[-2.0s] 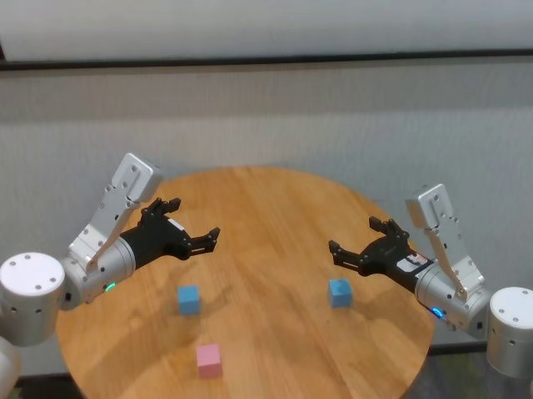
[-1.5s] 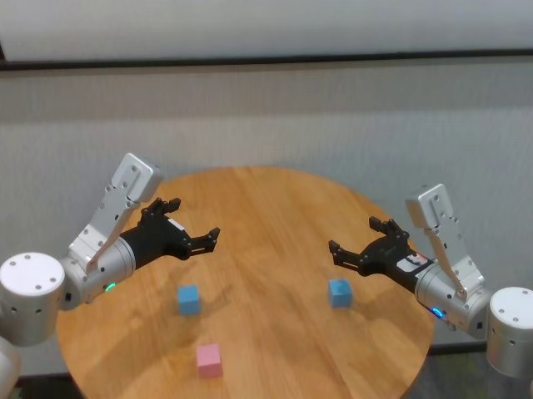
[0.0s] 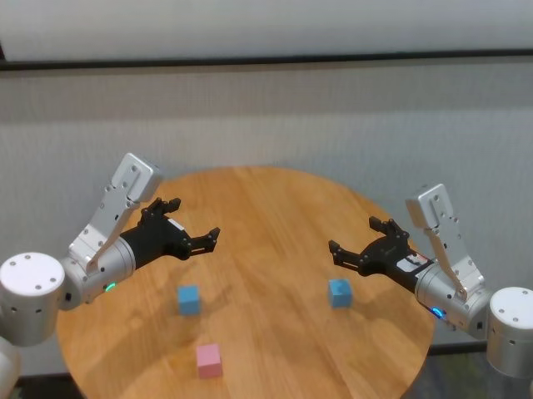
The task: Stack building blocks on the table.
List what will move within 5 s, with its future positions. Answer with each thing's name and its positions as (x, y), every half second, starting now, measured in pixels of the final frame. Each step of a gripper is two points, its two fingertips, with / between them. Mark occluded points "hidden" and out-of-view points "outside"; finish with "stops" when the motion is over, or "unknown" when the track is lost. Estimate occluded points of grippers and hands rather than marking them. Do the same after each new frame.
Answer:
robot's left gripper: (178, 198)/(215, 225) (192, 200)/(227, 232) (214, 214)/(243, 251) (217, 237)/(242, 278) (227, 270)/(246, 314) (225, 289)/(242, 332) (218, 300)/(233, 341) (215, 303)/(230, 343) (215, 311)/(230, 351) (213, 319)/(227, 359) (212, 322)/(226, 362)

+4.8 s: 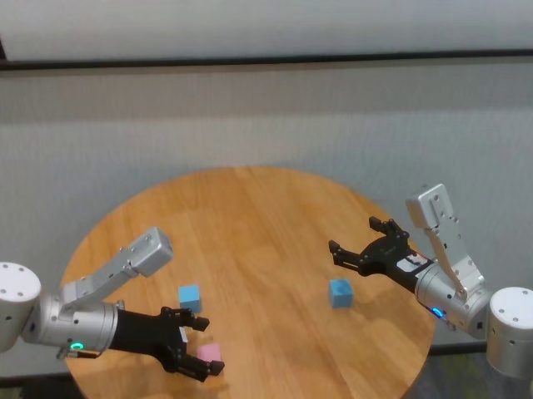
pink cube: (209, 361) (209, 361) (209, 361) (209, 361) (209, 361) (210, 364) (212, 356) (229, 329) (255, 294) (276, 266) (271, 262)
robot's left gripper: (212, 321)/(226, 361) (213, 325)/(227, 364) (213, 328)/(227, 368) (216, 331)/(229, 370) (218, 336)/(229, 367) (220, 344)/(227, 364) (224, 336)/(230, 353) (253, 291)/(260, 308) (283, 257)/(290, 273) (279, 242)/(287, 257) (272, 239)/(280, 253)

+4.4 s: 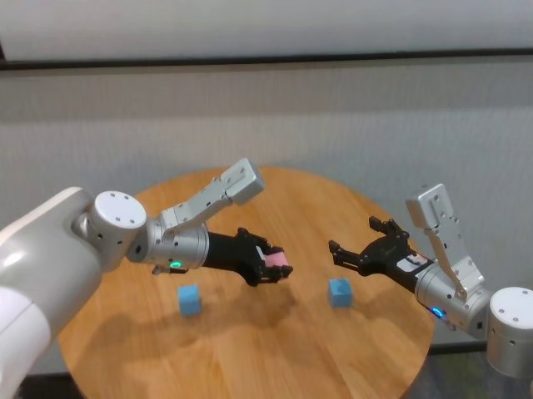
pink cube: (277, 267) (272, 263) (268, 259) (265, 256) (264, 256) (263, 255) (261, 255) (259, 254) (260, 254) (261, 252) (263, 248)
robot's left gripper: (282, 245)/(289, 259) (273, 239)/(281, 253) (272, 239)/(280, 253) (272, 239)/(280, 253) (272, 239)/(280, 253) (271, 238)/(279, 252) (266, 237)/(275, 251) (265, 237)/(274, 251) (266, 237)/(274, 250) (266, 233)/(274, 247) (267, 231)/(277, 245)

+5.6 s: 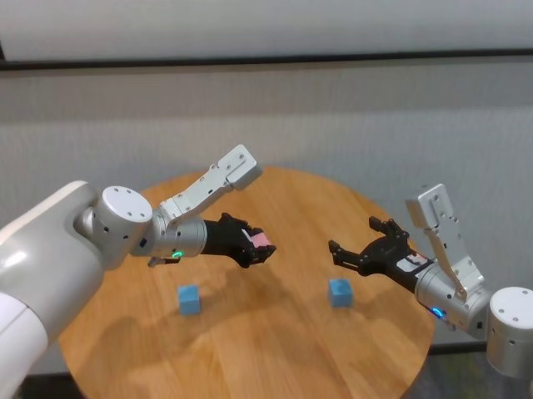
pink cube: (260, 246) (256, 252) (252, 258) (249, 263) stops
robot's left gripper: (263, 230)/(273, 243) (253, 234)/(264, 247) (248, 240)/(259, 252) (252, 244)/(263, 256) (251, 242)/(265, 258) (245, 226)/(268, 250) (228, 210)/(256, 239) (202, 213)/(232, 242) (183, 227)/(215, 256) (165, 236)/(199, 264) (152, 231)/(187, 259)

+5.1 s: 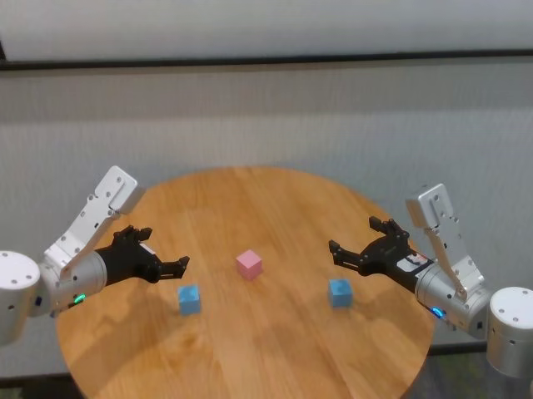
robot's right gripper: (330, 245)/(367, 224) (319, 247)/(357, 229) (315, 258)/(355, 245) (315, 271)/(357, 260) (313, 283)/(356, 273) (315, 287)/(358, 277) (313, 289)/(355, 279) (313, 290)/(355, 280) (316, 292)/(356, 282) (322, 293)/(354, 285) (325, 290)/(345, 285)

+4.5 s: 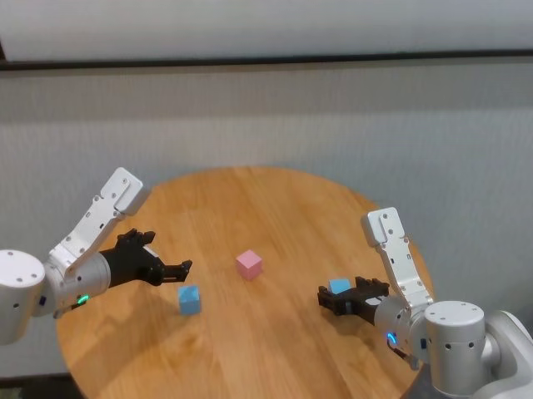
blue cube: (340, 293) (337, 288) (323, 276) (296, 256) (283, 250) (271, 243) (260, 239) (256, 242) (253, 245) stops
robot's right gripper: (322, 293)/(354, 285) (325, 290)/(345, 285) (302, 274)/(317, 269) (280, 257)/(294, 250) (268, 254)/(280, 246) (257, 248)/(268, 239) (245, 247)/(258, 239) (240, 252)/(252, 243) stops

